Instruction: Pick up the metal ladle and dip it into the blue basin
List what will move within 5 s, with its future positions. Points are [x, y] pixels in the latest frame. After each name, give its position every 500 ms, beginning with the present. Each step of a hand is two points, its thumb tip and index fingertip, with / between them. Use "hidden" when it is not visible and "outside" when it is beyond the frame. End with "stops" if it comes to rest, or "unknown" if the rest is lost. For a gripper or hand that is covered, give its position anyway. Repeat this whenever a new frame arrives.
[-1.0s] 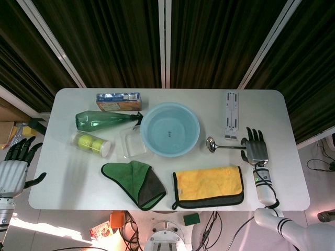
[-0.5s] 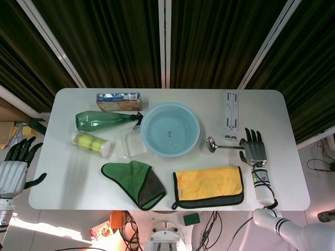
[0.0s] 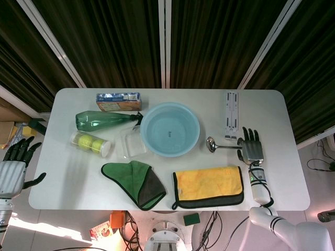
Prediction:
metal ladle: [234, 147] [234, 147] [234, 147] [234, 147] [234, 147] [237, 145] [236, 143] [239, 138] [244, 133] [244, 131] [239, 128]
right robot hand: [239, 150]/[239, 144] [238, 150]/[238, 145] [238, 150]/[238, 145] [238, 150]/[238, 145] [238, 150]/[238, 146] [241, 147]/[242, 144] [241, 146]/[241, 142] [244, 141]/[244, 137] [250, 137]/[250, 133] [250, 135]/[250, 131] [246, 133]/[246, 129]

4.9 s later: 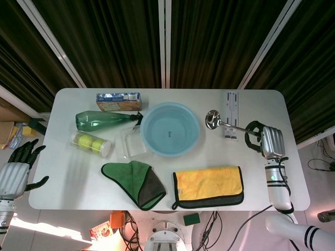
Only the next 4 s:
metal ladle: [240, 129] [236, 128] [220, 126] [198, 128] [189, 127] [183, 129] [183, 131] [184, 131] [186, 130]
left robot hand: [48, 177]/[45, 146] [48, 177]/[45, 146] [48, 176]/[44, 145] [46, 175]/[41, 144] [43, 174]/[39, 143] [43, 174]/[39, 143] [46, 175]/[42, 144] stops
right robot hand: [247, 133]/[247, 129] [242, 132]/[243, 128] [225, 130]/[226, 125] [203, 130]/[203, 125] [195, 129]/[195, 124] [189, 131]/[188, 125] [188, 134]/[188, 128] [190, 133]/[190, 128] [192, 132]/[192, 126]

